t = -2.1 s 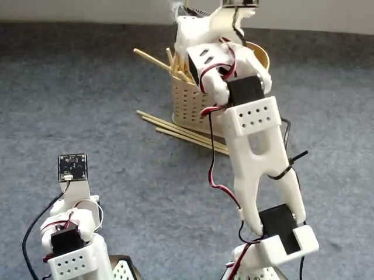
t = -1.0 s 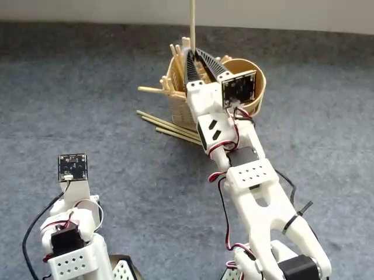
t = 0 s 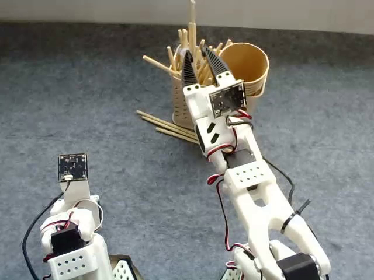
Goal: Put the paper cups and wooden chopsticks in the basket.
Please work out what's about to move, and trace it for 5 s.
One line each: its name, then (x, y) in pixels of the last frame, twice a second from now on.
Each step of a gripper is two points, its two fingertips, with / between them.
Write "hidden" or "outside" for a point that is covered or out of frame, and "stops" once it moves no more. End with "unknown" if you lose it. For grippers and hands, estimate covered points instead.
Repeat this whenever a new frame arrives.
wooden chopstick: (194, 48) (194, 56) (194, 65) (194, 72) stops
wooden chopstick: (183, 129) (183, 129) (183, 129) (183, 129) (183, 129) (183, 129) (183, 129) (182, 131) (173, 144) (168, 148) (172, 139)
wooden chopstick: (188, 135) (188, 135) (188, 135) (188, 135) (188, 135) (188, 135) (188, 135) (188, 135) (184, 149) hidden hidden
wooden chopstick: (204, 145) (204, 145) (204, 145) (204, 145) (204, 145) (204, 145) (204, 145) (204, 145) (188, 152) (177, 157) (177, 157)
right gripper: (188, 51)/(205, 48) (172, 84)/(189, 79) (157, 117)/(174, 110) (149, 147)/(165, 137) (164, 149)/(177, 138) (175, 144)/(187, 133) (178, 142)/(189, 132) (180, 140)/(187, 133) (174, 150)/(178, 145) (170, 151)/(174, 147) (170, 141)/(175, 137)

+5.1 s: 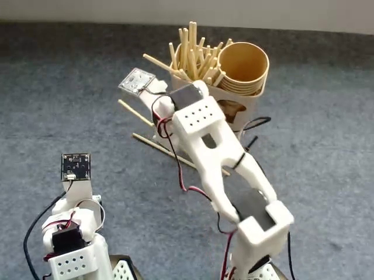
wooden chopstick: (172, 137) (161, 108) (166, 71) (178, 51) (207, 40) (195, 38) (193, 44) (195, 70) stops
right gripper: (171, 139)/(175, 135) (168, 125)/(173, 121) (168, 103)/(176, 103) (173, 76)/(181, 75) (198, 43)/(207, 45) (189, 41)/(198, 41) (189, 46)/(198, 47) (182, 57)/(199, 52) (160, 97)/(174, 86) (153, 127)/(170, 118) (157, 142)/(172, 131)

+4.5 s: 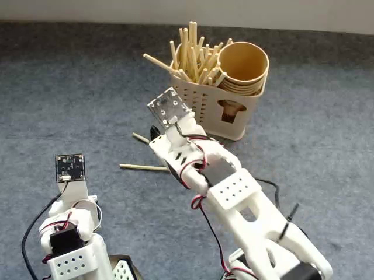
wooden chopstick: (169, 169) (170, 166) (171, 163) (172, 160) (172, 162) (171, 164) (170, 170) (166, 155) (154, 134) (165, 103) (179, 75)
right gripper: (153, 127)/(170, 118) (157, 142)/(172, 131) (161, 158)/(174, 144) (164, 174)/(176, 157) (163, 172)/(174, 157) (163, 170)/(172, 157) (164, 167)/(168, 163) (156, 151)/(161, 146) (142, 120)/(148, 117) (160, 99)/(167, 95) (176, 66)/(183, 64)

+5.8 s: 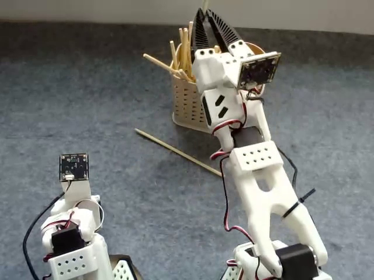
wooden chopstick: (202, 34) (205, 46) (201, 66) (199, 71) stops
wooden chopstick: (179, 152) (179, 152) (179, 152) (179, 152) (179, 152) (179, 152) (179, 152) (176, 161) (169, 147) (164, 130) (160, 115)
right gripper: (200, 9)/(208, 10) (202, 21)/(215, 19) (187, 60)/(202, 53) (168, 96)/(183, 88) (151, 126)/(167, 118) (157, 148)/(170, 138) (165, 155)/(176, 145) (168, 159)/(174, 153) (162, 142)/(167, 138) (157, 123)/(163, 120) (153, 106)/(160, 103)

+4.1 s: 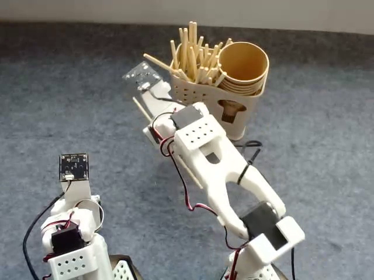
wooden chopstick: (168, 143) (163, 127) (162, 109) (176, 80) (189, 51) (197, 39) (196, 56) (194, 70) stops
right gripper: (161, 137)/(166, 134) (156, 120)/(162, 117) (156, 99)/(163, 97) (172, 67)/(179, 66) (188, 34)/(196, 34) (195, 21)/(203, 21) (188, 37)/(199, 33) (178, 58)/(191, 50) (163, 85)/(173, 78) (160, 102)/(164, 101) (182, 98)/(186, 98)

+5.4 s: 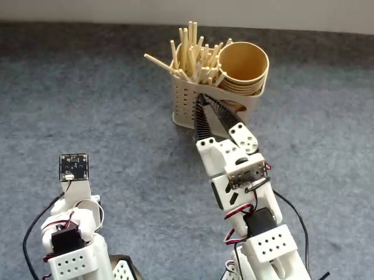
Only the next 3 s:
right gripper: (200, 95)/(204, 94) (220, 116)/(224, 115) (239, 136)/(243, 136) (243, 166)/(248, 165) (244, 197)/(248, 197) (248, 199)/(252, 199) (248, 199)/(252, 199)

